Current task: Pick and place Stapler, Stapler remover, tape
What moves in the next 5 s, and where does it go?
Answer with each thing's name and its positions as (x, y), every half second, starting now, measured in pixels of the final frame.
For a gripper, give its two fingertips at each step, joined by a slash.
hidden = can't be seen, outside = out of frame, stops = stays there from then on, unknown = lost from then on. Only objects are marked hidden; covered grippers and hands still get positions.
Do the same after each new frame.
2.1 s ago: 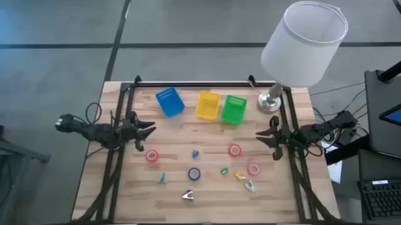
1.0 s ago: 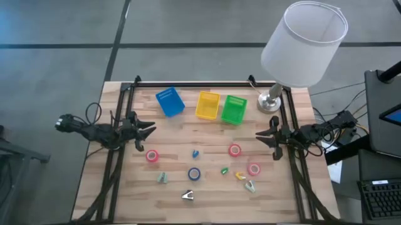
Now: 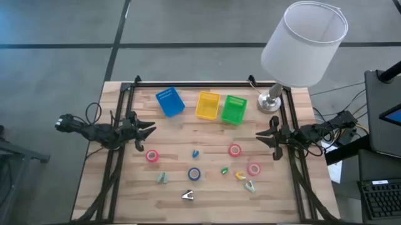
robot's left gripper: (155, 124)/(156, 128) (155, 124)/(156, 128) (155, 124)/(156, 128) (155, 124)/(156, 128) (155, 124)/(156, 128) (155, 124)/(156, 128) (155, 124)/(156, 128) (155, 124)/(156, 128) (149, 113)/(151, 116) (151, 113)/(152, 116) (174, 119)/(176, 122)
robot's right gripper: (256, 137)/(256, 134) (256, 137)/(256, 134) (256, 137)/(256, 135) (256, 137)/(256, 134) (256, 137)/(256, 134) (256, 137)/(256, 134) (257, 136)/(256, 134) (257, 136)/(256, 134) (259, 133)/(259, 130) (266, 120)/(267, 117) (260, 117)/(262, 110)

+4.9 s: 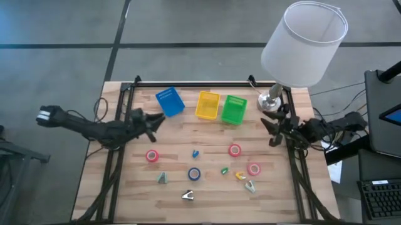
small blue stapler: (195, 154) (195, 154) hidden hidden hidden hidden hidden hidden hidden hidden (170, 101)
robot's left gripper: (167, 116)/(169, 119) (189, 133)/(191, 136) (197, 150)/(199, 154) (194, 150)/(199, 157) (193, 149)/(197, 154) (195, 150)/(196, 151) (180, 119)/(182, 121) (171, 103)/(173, 104) (169, 97)/(171, 100) (166, 94)/(169, 99) (172, 87)/(175, 91)
robot's right gripper: (260, 118)/(262, 112) (255, 119)/(257, 112) (257, 116)/(260, 108) (259, 112)/(263, 105) (260, 111)/(264, 104) (258, 113)/(261, 106) (245, 121)/(248, 114) (234, 126)/(236, 119) (228, 131)/(230, 124) (228, 168)/(225, 161) (226, 171)/(223, 165)

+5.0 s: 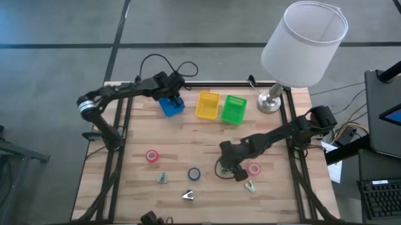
small green stapler: (224, 171) (224, 171) (218, 171) (206, 171) (206, 171) hidden hidden hidden hidden hidden hidden
robot's left gripper: (172, 87)/(175, 91) (177, 90)/(180, 93) (185, 107)/(187, 111) (182, 117)/(184, 121) (182, 120)/(184, 124) (183, 122)/(184, 126) (184, 123)/(185, 127) (191, 134)/(192, 138) stops
robot's right gripper: (226, 171)/(223, 165) (227, 172)/(225, 166) (225, 170)/(224, 168) (220, 169)/(219, 166) (211, 171)/(207, 165) (207, 175)/(201, 170) (206, 173)/(206, 172) (205, 150)/(205, 148) (203, 136)/(203, 134) (196, 138)/(196, 136) (193, 136)/(193, 134)

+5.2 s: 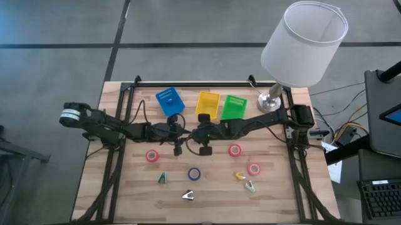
small green stapler: hidden hidden (187, 125) (175, 110) (172, 106) hidden hidden hidden hidden hidden (170, 103)
robot's left gripper: (192, 132)/(193, 136) (192, 133)/(192, 135) (188, 121)/(189, 124) (169, 105)/(171, 106) (170, 103)/(172, 105) (169, 100)/(172, 102) (170, 100)/(172, 103) (171, 97)/(174, 101) (171, 92)/(175, 97) (172, 86)/(176, 91) (173, 89)/(177, 93)
robot's right gripper: (193, 137)/(193, 134) (193, 137)/(193, 134) (205, 141)/(205, 134) (214, 152)/(214, 147) (230, 167)/(230, 162) (241, 176)/(242, 171) (243, 175)/(244, 169) (241, 176)/(242, 168) (239, 178)/(240, 170) (238, 177)/(240, 170) (236, 176)/(236, 173)

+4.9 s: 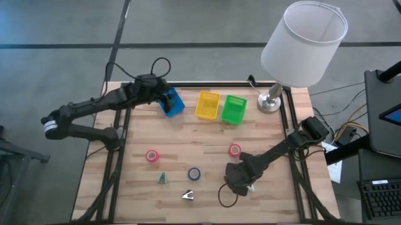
robot's left gripper: (172, 88)/(176, 92) (180, 100)/(182, 105) (190, 142)/(189, 147) (200, 149)/(199, 154) (203, 149)/(202, 154) (202, 147)/(202, 150) (196, 132)/(196, 135) (171, 106)/(172, 108) (174, 106)/(176, 109) (178, 100)/(181, 104) (184, 104)/(186, 109)
robot's right gripper: (238, 175)/(238, 173) (229, 170)/(229, 167) (215, 159)/(214, 156) (202, 153)/(202, 150) (202, 153)/(202, 149) (203, 152)/(203, 148) (208, 153)/(208, 145) (209, 152)/(210, 145) (209, 152)/(210, 145) (209, 155)/(210, 148) (222, 156)/(224, 150)

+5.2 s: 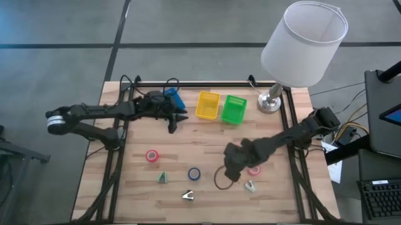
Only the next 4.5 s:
robot's left gripper: (187, 111)/(188, 116) (188, 116)/(189, 120) (190, 113)/(191, 117) (190, 114)/(190, 118) (190, 114)/(190, 118) (189, 114)/(190, 118) (191, 122)/(191, 126) (190, 142)/(190, 146) stops
robot's right gripper: (231, 164)/(234, 159) (245, 189)/(248, 184) (246, 190)/(248, 185) (247, 190)/(250, 185) (246, 191)/(248, 186) (246, 189)/(246, 187) (221, 178)/(220, 176) (204, 134)/(204, 133) (205, 103)/(206, 101) (205, 103)/(205, 101)

